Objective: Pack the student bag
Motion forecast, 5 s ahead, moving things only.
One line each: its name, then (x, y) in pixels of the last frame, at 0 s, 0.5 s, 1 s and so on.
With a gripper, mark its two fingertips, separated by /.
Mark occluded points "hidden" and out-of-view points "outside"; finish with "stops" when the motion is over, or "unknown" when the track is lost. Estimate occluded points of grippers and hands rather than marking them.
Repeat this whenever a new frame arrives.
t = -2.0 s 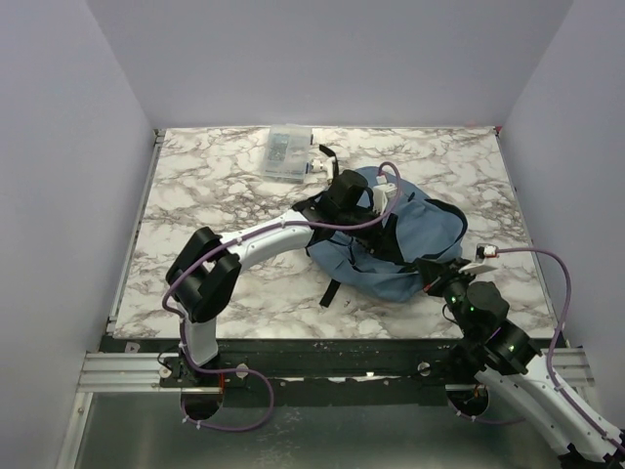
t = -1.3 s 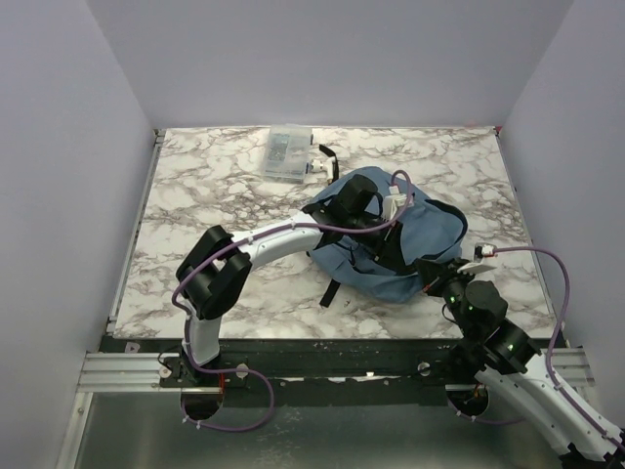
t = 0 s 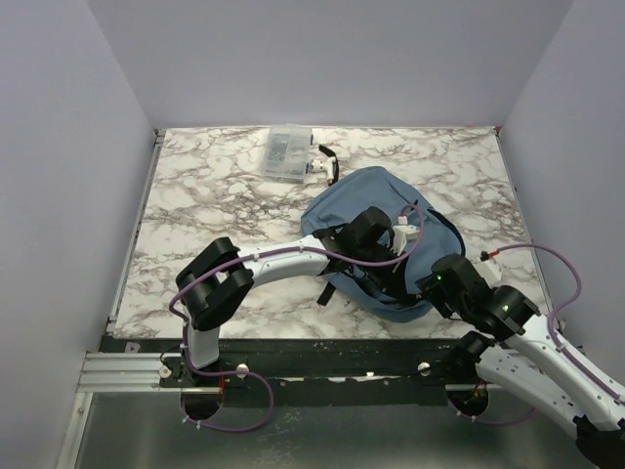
blue backpack: (383, 243) (383, 243) (383, 243) (383, 243) (387, 243) (389, 243) (387, 241) (385, 235) (385, 226) stops
robot's left gripper: (407, 299)/(407, 299) (407, 301)/(407, 301) (407, 298)/(407, 298) (396, 295)/(396, 295) (331, 264)/(331, 264) (387, 266)/(392, 269) (373, 286)/(380, 290) (364, 268)/(373, 273) (376, 267)/(384, 272) (390, 259)/(393, 261) (379, 299)/(381, 301)
robot's right gripper: (419, 282)/(429, 295) (420, 287)/(433, 304) (422, 290)/(435, 309) (425, 294)/(425, 294) (433, 294)/(433, 294) (417, 278)/(435, 305) (387, 284)/(401, 308) (395, 294)/(395, 294) (398, 270)/(398, 270) (403, 262)/(403, 262) (405, 257)/(405, 257)

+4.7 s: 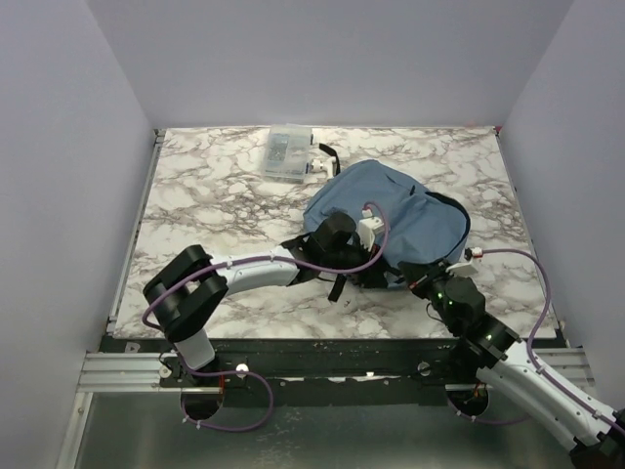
robot's left gripper: (386, 284)/(387, 285) (379, 296)/(383, 300) (394, 257)/(396, 259) (388, 279)/(390, 282) (382, 275)/(392, 285) (384, 268)/(394, 283) (394, 277)/(395, 278) (384, 282)/(384, 283) (364, 270)/(365, 270) (360, 272)/(361, 272) (359, 266)/(359, 266)
robot's right gripper: (403, 261)/(403, 261) (405, 263)/(405, 263) (403, 264)/(403, 264) (401, 265)/(401, 265) (399, 267)/(399, 267) (397, 267)/(397, 267) (397, 268)/(397, 268) (410, 276)/(410, 276) (414, 283)/(414, 283) (416, 281)/(416, 281) (419, 275)/(419, 275)

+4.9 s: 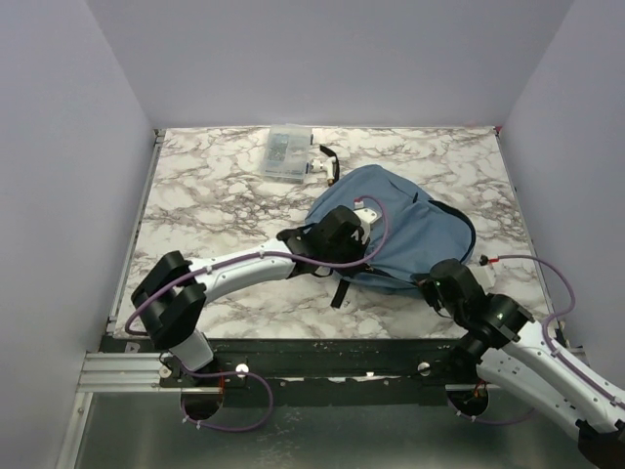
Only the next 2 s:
blue backpack: (391, 231) (399, 235) (401, 238) (398, 241) (395, 241)
robot's left gripper: (359, 267)/(359, 268) (357, 284)/(357, 285) (327, 261)/(338, 267) (276, 178)/(307, 200) (207, 167)/(249, 187)
robot's right gripper: (418, 277)/(418, 277) (426, 280)/(426, 280) (447, 247)/(462, 273) (521, 197)/(548, 215) (534, 174)/(570, 190)

